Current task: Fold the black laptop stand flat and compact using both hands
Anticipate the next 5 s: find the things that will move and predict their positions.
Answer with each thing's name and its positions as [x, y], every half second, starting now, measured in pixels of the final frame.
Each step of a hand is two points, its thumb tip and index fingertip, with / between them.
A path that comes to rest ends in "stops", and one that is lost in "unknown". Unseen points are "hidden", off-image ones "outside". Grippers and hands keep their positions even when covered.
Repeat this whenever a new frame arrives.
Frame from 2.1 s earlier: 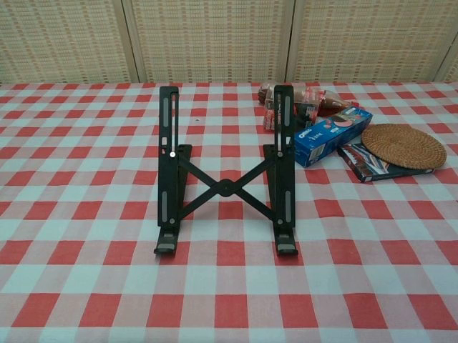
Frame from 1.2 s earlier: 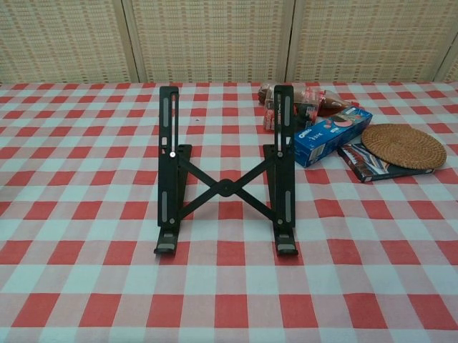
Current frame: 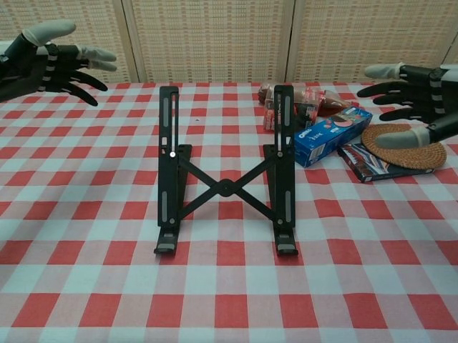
black laptop stand: [226, 177] [226, 177] [220, 179] [206, 183] [196, 186] [190, 194] [188, 200] [186, 201] [186, 204] stops
left robot hand: [74, 26]/[116, 58] [117, 30]/[151, 69] [141, 34]/[173, 76] [140, 35]/[175, 82] [131, 34]/[174, 91] [89, 33]/[151, 106] [65, 44]/[133, 124] [65, 44]/[131, 124] [65, 41]/[132, 122] [59, 39]/[126, 114] [37, 84]/[115, 124]
right robot hand: [376, 141]/[366, 71] [323, 139]/[324, 84] [284, 145]/[292, 92] [263, 156]/[270, 97] [267, 164]/[262, 91] [307, 197]/[275, 101] [296, 178]/[261, 80] [265, 214]/[234, 121] [266, 222]/[239, 149] [270, 226]/[244, 168] [281, 151]/[253, 89]

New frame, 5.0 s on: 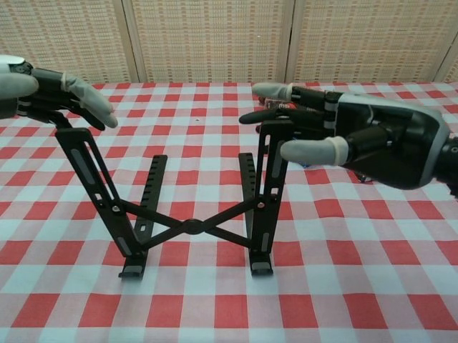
left robot hand: [37, 84]/[115, 124] [63, 182]/[120, 164] [108, 226]/[145, 189] [119, 241]/[154, 192] [119, 241]/[154, 193] [122, 239]/[156, 195] [123, 240]/[158, 196] [124, 235]/[159, 193] stops
right robot hand: [281, 151]/[253, 89] [303, 92]/[276, 39] [313, 105]/[286, 51] [318, 108]/[291, 54] [320, 110]/[293, 56] [323, 113]/[295, 58] [324, 126]/[294, 70] [323, 179]/[290, 124] [303, 224]/[289, 182] [278, 233]/[280, 182] [270, 230]/[277, 180]

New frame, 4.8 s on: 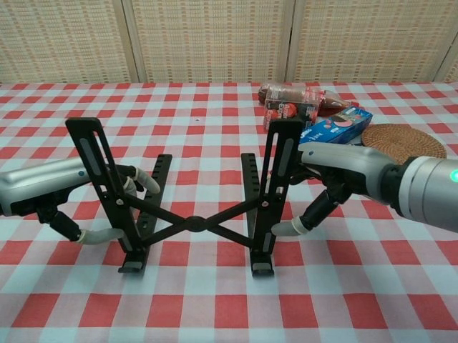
black laptop stand: [193, 202] [194, 202] [189, 202] [191, 203] [194, 196] [201, 206] [203, 210] stops
left robot hand: [123, 233]/[158, 191] [124, 231]/[159, 190] [123, 230]/[158, 189] [112, 232]/[159, 171] [78, 203]/[122, 137] [48, 160]/[90, 98] [85, 148]/[131, 94] [128, 169]/[173, 121] [131, 180]/[172, 136] [137, 187]/[179, 142] [144, 189]/[183, 144]
right robot hand: [272, 229]/[278, 180] [267, 230]/[276, 180] [263, 225]/[271, 177] [259, 219]/[246, 163] [246, 179]/[240, 107] [268, 123]/[268, 32] [289, 156]/[229, 42] [282, 206]/[201, 122] [289, 218]/[213, 152] [284, 229]/[210, 170] [275, 234]/[201, 177]

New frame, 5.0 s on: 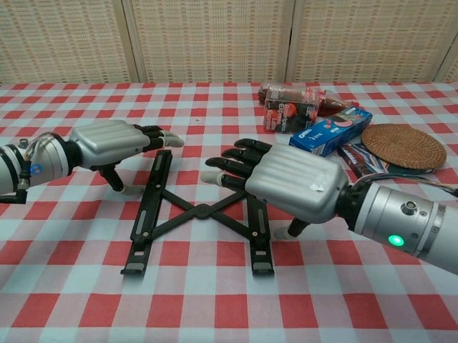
black laptop stand: [203, 210] [203, 210] [201, 210] [199, 208] [194, 207] [190, 220] [190, 220] [190, 220] [192, 220] [196, 218] [200, 217]
left robot hand: [144, 189]/[183, 144] [146, 190]/[187, 146] [147, 192]/[189, 146] [151, 195]/[192, 147] [154, 194]/[192, 143] [151, 191]/[186, 139] [106, 166]/[140, 114] [89, 164]/[121, 109] [84, 166]/[116, 111] [83, 166]/[115, 112] [82, 159]/[113, 102]
right robot hand: [275, 234]/[201, 177] [271, 235]/[198, 181] [265, 232]/[191, 176] [257, 227]/[182, 170] [241, 223]/[166, 161] [228, 229]/[151, 165] [235, 239]/[135, 204] [235, 241]/[135, 232] [233, 242]/[146, 238] [232, 242]/[161, 239] [233, 235]/[149, 218]

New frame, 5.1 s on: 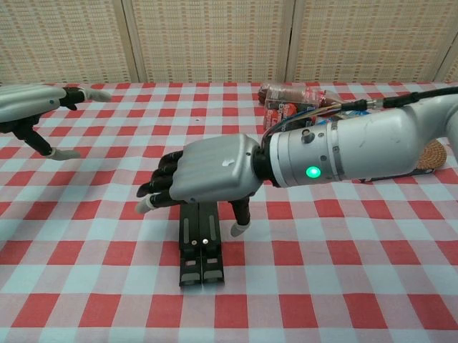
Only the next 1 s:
left robot hand: [80, 155]/[111, 98] [1, 136]/[26, 71] outside
right robot hand: [233, 233]/[137, 209] [345, 153]/[270, 80] outside

